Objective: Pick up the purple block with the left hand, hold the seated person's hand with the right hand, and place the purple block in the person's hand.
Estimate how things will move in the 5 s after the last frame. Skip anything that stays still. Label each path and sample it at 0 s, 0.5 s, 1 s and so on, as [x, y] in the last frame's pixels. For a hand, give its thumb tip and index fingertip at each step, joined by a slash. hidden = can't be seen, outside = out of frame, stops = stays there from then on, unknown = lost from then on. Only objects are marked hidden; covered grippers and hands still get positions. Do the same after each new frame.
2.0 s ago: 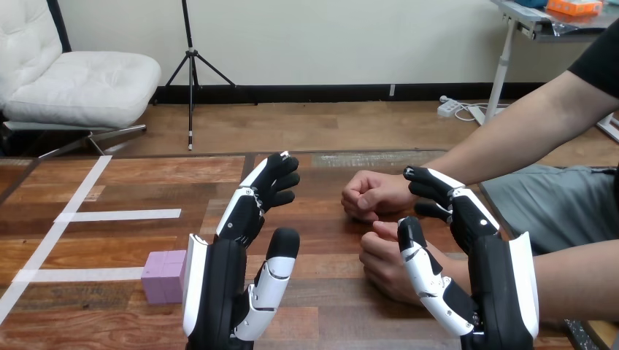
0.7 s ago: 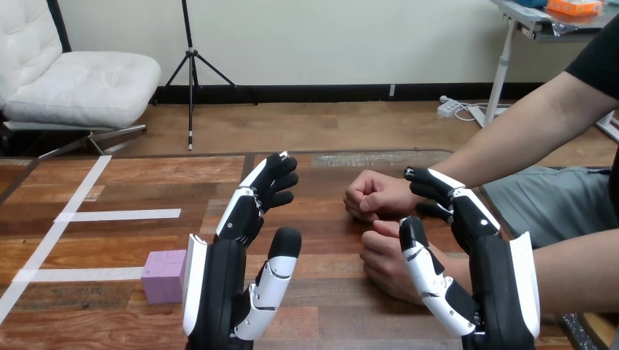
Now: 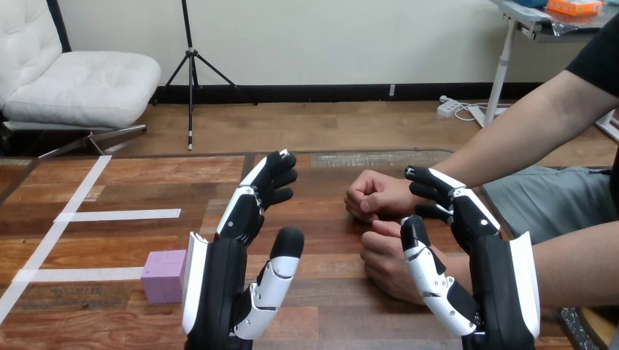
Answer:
left robot hand: [292, 231]/[287, 152] [312, 245]/[287, 143] [322, 266]/[285, 149] [302, 280]/[253, 154] [275, 278]/[226, 154] [249, 272]/[202, 152] [226, 269]/[182, 152] [212, 272]/[181, 159] [202, 279]/[179, 172] [195, 283]/[178, 180] [191, 287]/[179, 187]

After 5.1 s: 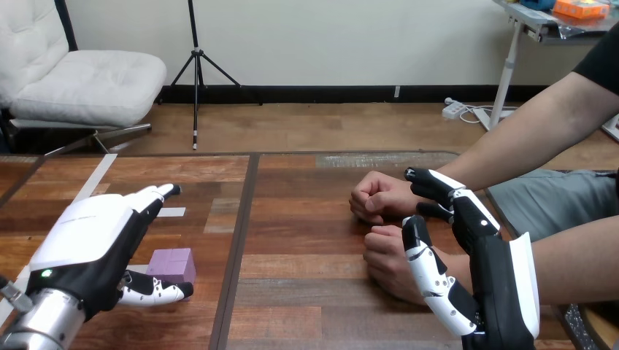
left robot hand: [191, 288]/[179, 189] [192, 292]/[183, 195] [196, 299]/[187, 202] [203, 303]/[191, 211] [205, 310]/[195, 220] [204, 310]/[197, 221] [203, 309]/[198, 222] [198, 309]/[197, 223] [192, 309]/[193, 227] [186, 310]/[188, 234] [183, 311]/[184, 240]

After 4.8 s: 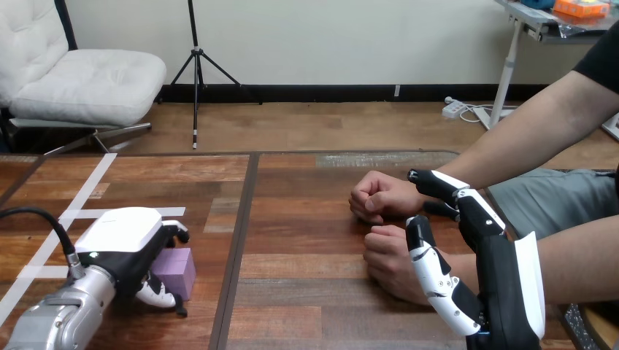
purple block: [171, 274] [173, 274] [174, 274] [176, 275] [179, 271] [189, 267] [198, 263] [201, 261] [204, 259] [207, 257] [209, 256]
left robot hand: [183, 311]/[185, 239] [183, 312]/[183, 243] [183, 312]/[181, 247] [184, 312]/[180, 251] [184, 308]/[182, 248] [192, 295]/[192, 244] [202, 291]/[200, 241] [206, 290]/[203, 239] [210, 288]/[206, 238] [213, 287]/[209, 236] [215, 285]/[210, 235]
right robot hand: [418, 219]/[409, 175] [418, 218]/[409, 175] [418, 218]/[409, 174] [418, 218]/[409, 174] [418, 218]/[410, 173] [418, 216]/[411, 171] [417, 214]/[410, 169] [418, 213]/[412, 168] [418, 213]/[413, 167] [415, 220]/[414, 167] [400, 254]/[412, 172]

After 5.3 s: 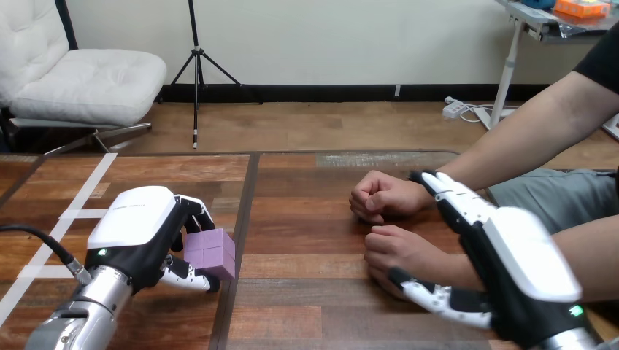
right robot hand: [392, 274]/[411, 175] [425, 286]/[433, 188] [458, 297]/[454, 201] [491, 309]/[476, 215] [492, 317]/[467, 228] [493, 324]/[460, 240] [493, 328]/[458, 246] [493, 332]/[456, 253] [494, 332]/[456, 254] [496, 334]/[458, 254] [500, 333]/[462, 253]

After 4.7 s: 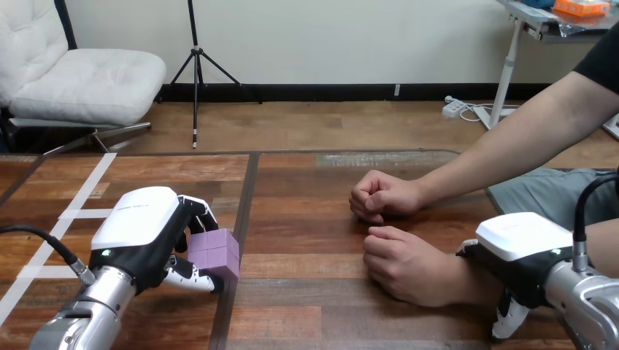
right robot hand: [497, 336]/[458, 254] [501, 331]/[464, 252] [504, 327]/[470, 248] [505, 323]/[475, 245] [503, 320]/[478, 249] [500, 318]/[481, 253] [499, 318]/[478, 256] [497, 314]/[475, 254] [496, 311]/[473, 251] [493, 306]/[471, 249] [492, 306]/[472, 249]

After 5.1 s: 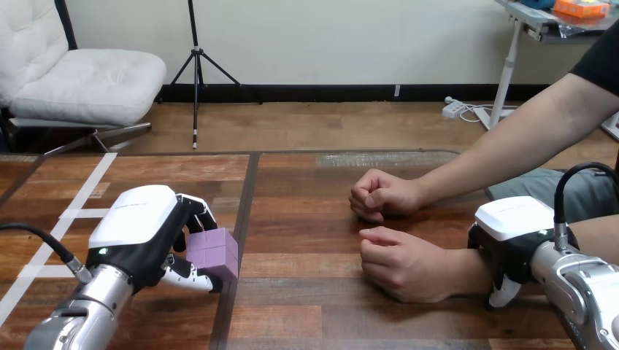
purple block: [212, 254] [212, 255] [213, 255] [213, 255] [215, 255] [217, 255] [219, 255] [222, 255] stops
left robot hand: [219, 285]/[213, 233] [219, 285]/[213, 234] [219, 285]/[213, 234] [219, 285]/[214, 234] [220, 285]/[216, 234] [222, 285]/[218, 233] [224, 285]/[221, 233] [227, 285]/[224, 233] stops
right robot hand: [491, 306]/[472, 248] [487, 304]/[471, 248] [484, 305]/[470, 247] [482, 304]/[471, 244] [480, 301]/[469, 242] [476, 298]/[465, 239] [472, 294]/[461, 236] [466, 288]/[455, 228] [461, 283]/[449, 220] [457, 282]/[443, 217] [454, 283]/[438, 214]
person's left hand: [360, 233]/[368, 248] [360, 233]/[368, 248] [359, 234]/[368, 248] [356, 236]/[365, 250] [352, 238]/[360, 252] [346, 237]/[353, 252] [340, 236]/[346, 252] [331, 228]/[324, 251] [322, 219]/[302, 250] [317, 216]/[292, 251] [312, 214]/[284, 254]

